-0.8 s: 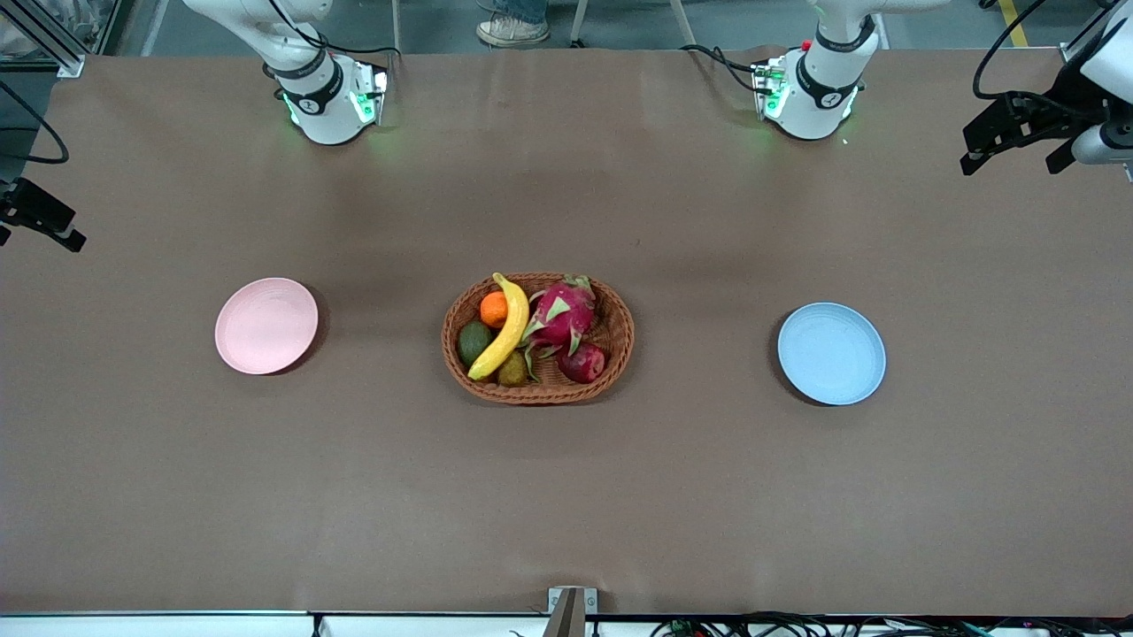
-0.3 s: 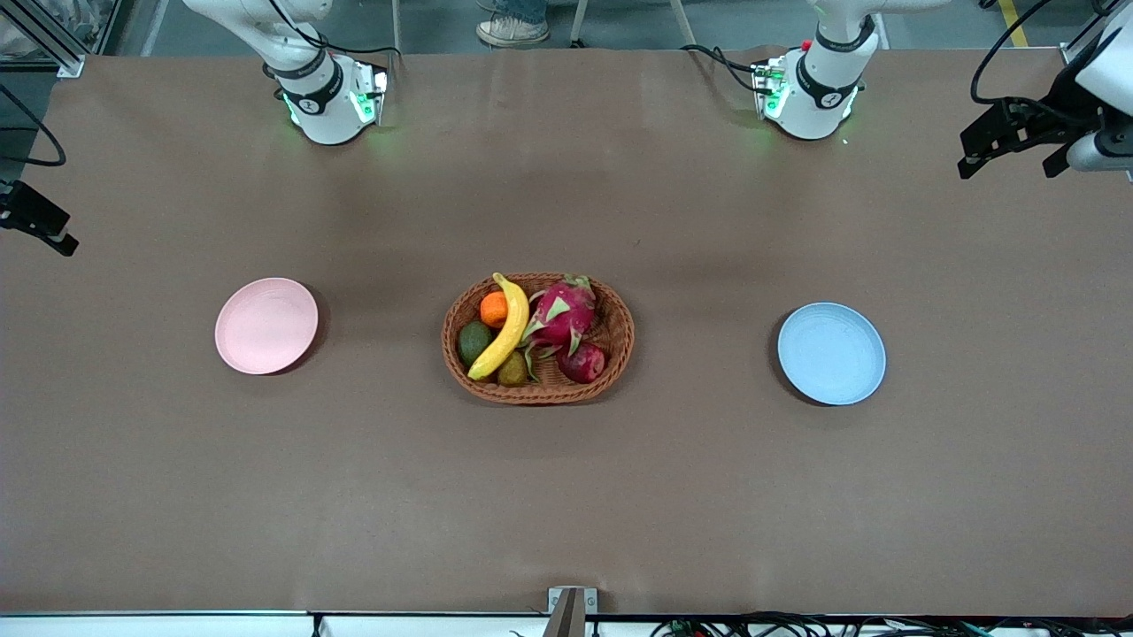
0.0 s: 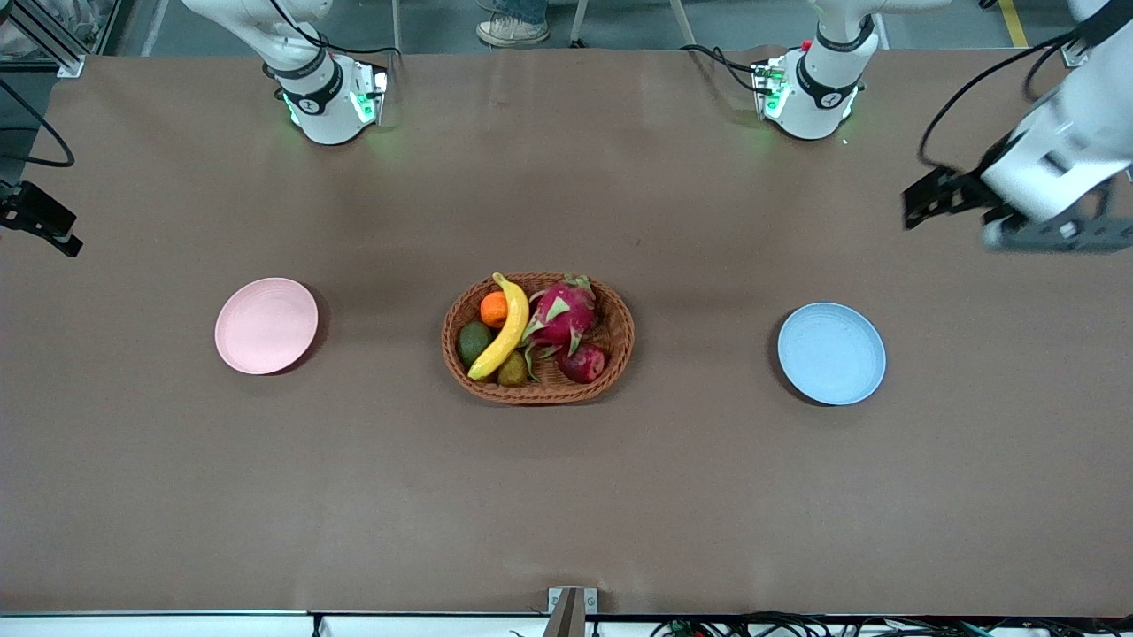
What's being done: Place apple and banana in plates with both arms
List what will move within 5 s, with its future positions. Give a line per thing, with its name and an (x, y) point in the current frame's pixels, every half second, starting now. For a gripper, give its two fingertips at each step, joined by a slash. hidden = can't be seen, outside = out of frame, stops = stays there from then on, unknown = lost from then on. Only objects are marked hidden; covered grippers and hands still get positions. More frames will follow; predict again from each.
dark red apple: (582, 363) (582, 363) (582, 363) (582, 363) (582, 363) (582, 363) (582, 363) (622, 360) (681, 355) (740, 356) (798, 358)
robot's left gripper: (911, 222)/(983, 223) (774, 298)/(835, 291) (652, 348)/(700, 328) (596, 376)/(631, 347) (576, 377)/(607, 345) (574, 377)/(604, 346) (570, 378)/(593, 355) (572, 382)/(595, 357) (661, 374)/(689, 344) (766, 373)/(797, 348) (837, 372)/(870, 354)
robot's right gripper: outside/(76, 252) (2, 248)/(79, 253) (109, 266)/(177, 264) (172, 287)/(232, 283) (312, 316)/(363, 316) (445, 331)/(490, 346) (461, 332)/(498, 354) (480, 325)/(515, 347) (485, 330)/(516, 350) (489, 332)/(518, 350) (495, 329)/(523, 348)

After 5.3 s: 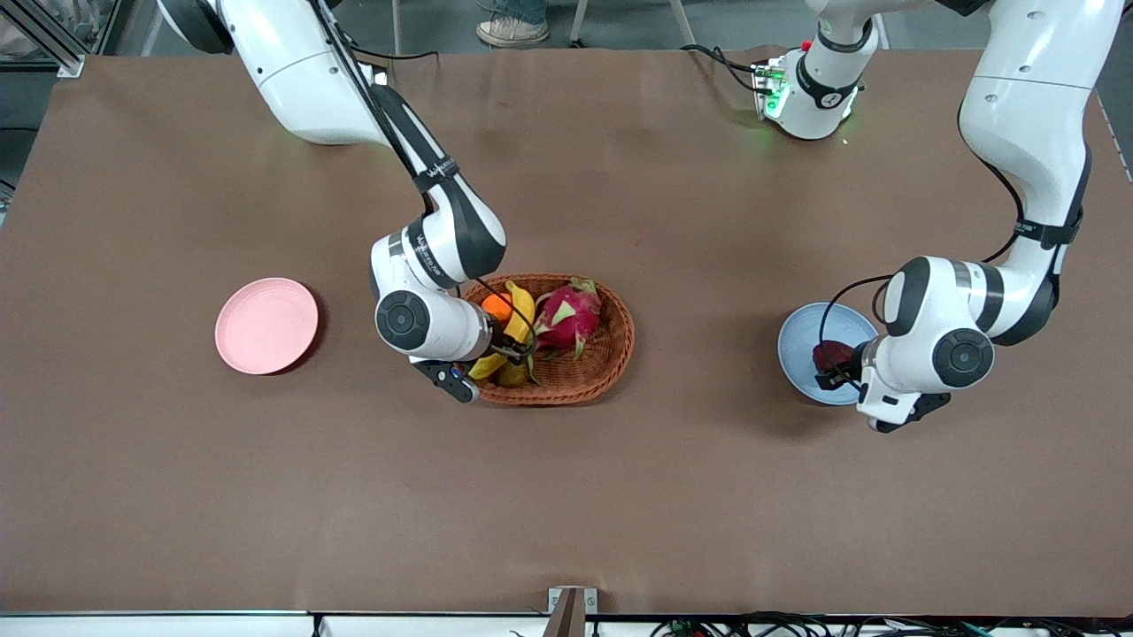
yellow banana: (508, 331) (507, 330) (489, 337) (403, 357) (269, 367) (242, 338) (251, 318) (262, 320) stops
robot's left gripper: (825, 376)/(861, 357) (826, 387)/(871, 366) (876, 358)/(935, 339) (943, 288)/(1017, 268) (993, 225)/(1079, 219) (981, 193)/(1060, 190) (964, 189)/(1043, 188) stops
robot's right gripper: (497, 330)/(522, 347) (501, 334)/(518, 345) (504, 335)/(520, 346) (405, 361)/(424, 369) (250, 371)/(270, 374) (234, 333)/(255, 334) (251, 316)/(270, 316) (242, 314)/(278, 316) (161, 310)/(216, 314) (28, 288)/(99, 295) outside/(69, 296)

